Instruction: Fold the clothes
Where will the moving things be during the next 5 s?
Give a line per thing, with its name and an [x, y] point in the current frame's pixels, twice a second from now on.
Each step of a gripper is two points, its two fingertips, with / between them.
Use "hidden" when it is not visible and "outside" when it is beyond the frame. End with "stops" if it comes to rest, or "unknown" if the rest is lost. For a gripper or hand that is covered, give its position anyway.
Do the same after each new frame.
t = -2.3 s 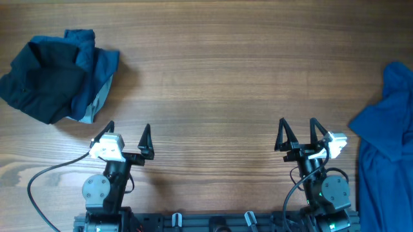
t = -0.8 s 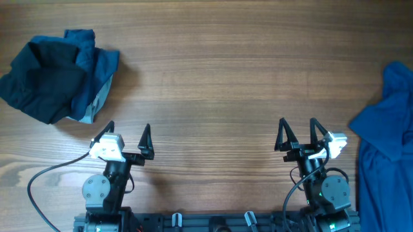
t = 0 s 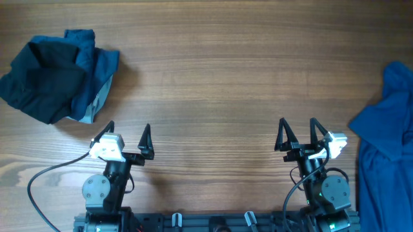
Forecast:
blue polo shirt: [391, 151] [391, 151] [391, 151] [391, 151] [391, 151] [391, 151] [337, 128] [308, 142] [302, 140] stops
robot's left gripper: [114, 122]/[148, 125] [134, 119]/[164, 133] [108, 93]/[143, 95] [112, 77]/[145, 73] [113, 82]/[146, 77] [113, 84]/[146, 79] [103, 78]/[138, 72] [102, 81]/[136, 75] [208, 86]/[229, 93] [237, 102]/[238, 103] [219, 100]/[219, 100]
robot's right gripper: [282, 120]/[310, 119] [279, 122]/[293, 119] [257, 108]/[286, 102] [307, 81]/[333, 92] [349, 113]/[363, 127] [350, 119]/[351, 119] [229, 77]/[229, 77] [202, 89]/[220, 87] [294, 66]/[308, 74] [341, 119]/[342, 120] [333, 145]/[333, 145]

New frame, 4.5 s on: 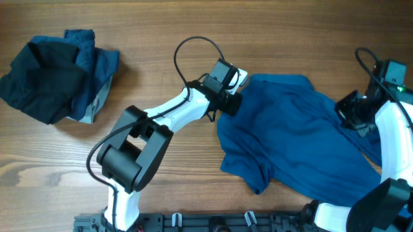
blue polo shirt: [302, 140] [302, 140] [302, 140] [302, 140] [299, 139] [290, 138] [285, 139] [280, 139] [279, 139] [279, 139] [260, 136]
robot's left gripper: [237, 102]/[238, 103] [219, 100]/[219, 100] [206, 94]/[215, 98] [192, 79]/[223, 91] [191, 80]/[223, 92] [197, 84]/[228, 95] [214, 93]/[230, 99] [164, 91]/[164, 91] [176, 82]/[197, 83] [213, 99]/[214, 99] [152, 94]/[152, 94]
robot's right gripper: [341, 119]/[342, 120] [333, 145]/[333, 145] [317, 99]/[317, 99] [339, 92]/[351, 112] [314, 92]/[314, 93] [257, 54]/[274, 58] [294, 77]/[311, 89] [294, 82]/[311, 95] [289, 99]/[310, 114] [290, 99]/[310, 114] [289, 104]/[310, 119]

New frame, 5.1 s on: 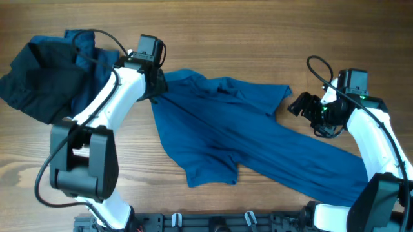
blue polo shirt: [256, 135] [254, 133] [254, 132] [255, 132] [257, 132] [250, 93] [253, 95] [254, 95] [249, 95] [244, 95] [238, 94]
robot's left gripper: [150, 90]/[151, 90] [150, 94]/[152, 94] [151, 95]/[154, 94] [147, 96]/[161, 92] [138, 79]/[168, 70] [139, 79]/[168, 70] [158, 93]/[187, 88] [178, 166]/[207, 164] [178, 181]/[178, 181] [137, 164]/[137, 163] [126, 162]/[142, 147]
robot's right gripper: [290, 109]/[310, 124] [261, 105]/[265, 107] outside [273, 70]/[294, 79] [271, 81]/[271, 82] outside [320, 8]/[339, 24] [330, 48]/[355, 67] [329, 53]/[355, 72] [316, 85]/[337, 105] [330, 82]/[340, 93]

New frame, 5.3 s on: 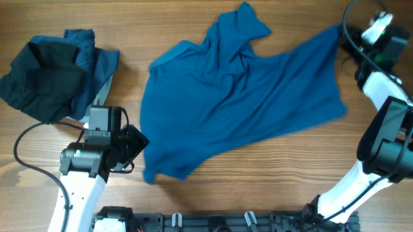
blue polo shirt: [234, 94] [239, 93] [243, 92] [247, 91] [247, 91] [247, 91] [246, 93] [244, 95] stops
robot's left gripper: [132, 151]/[145, 138] [134, 148]/[148, 133] [136, 147]/[151, 131] [165, 154]/[188, 149] [191, 167]/[211, 174] [167, 163]/[191, 159] [182, 166]/[182, 166] [152, 149]/[152, 149] stops
robot's right gripper: [340, 24]/[340, 25] [335, 59]/[344, 78] [338, 94]/[338, 94] [370, 101]/[375, 112] [357, 96]/[370, 117] [356, 95]/[369, 117] [355, 96]/[367, 118] [354, 107]/[361, 119] [348, 117]/[357, 134] [349, 124]/[357, 137] [367, 110]/[367, 110]

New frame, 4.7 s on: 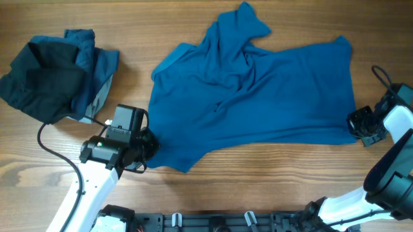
blue polo shirt: [243, 96] [243, 94] [243, 97] [243, 96] [242, 93] [194, 114] [145, 135] [202, 129] [184, 108] [234, 67] [231, 35]
robot's left gripper: [152, 148]/[152, 148] [153, 146]/[153, 146] [153, 145]/[153, 145] [153, 145]/[153, 144] [154, 141]/[154, 141] [162, 124]/[162, 124] [5, 122]/[5, 122] [86, 35]/[86, 35] [22, 95]/[22, 95] outside [158, 50]/[158, 50]
robot's right gripper: [351, 130]/[351, 130] [370, 105]/[372, 108] [351, 123]/[356, 133] [355, 122]/[355, 122] [366, 111]/[366, 112] [361, 103]/[361, 103] outside outside outside outside [351, 44]/[351, 44]

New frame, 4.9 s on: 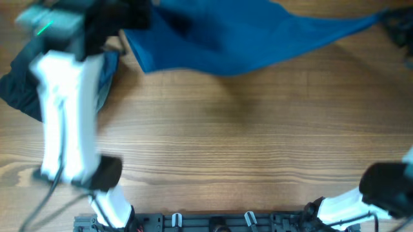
blue polo shirt: [229, 31] [237, 53] [216, 81] [242, 67] [230, 48] [221, 47] [223, 56] [219, 63] [216, 70] [216, 72] [221, 78]
robot's left gripper: [147, 15]/[147, 15] [161, 66]/[161, 66] [87, 78]/[87, 78] outside outside [142, 98]/[142, 98] [172, 112]/[186, 112] [174, 133]/[174, 133] [137, 155]/[138, 155] [132, 157]/[133, 157] [132, 158]/[133, 158]
robot's right gripper: [369, 22]/[369, 23] [345, 70]/[345, 71] [394, 56]/[394, 56] outside outside [327, 95]/[332, 98] [323, 83]/[337, 93] [326, 82]/[338, 95] [316, 97]/[329, 109] [309, 115]/[315, 121] [344, 111]/[344, 111]

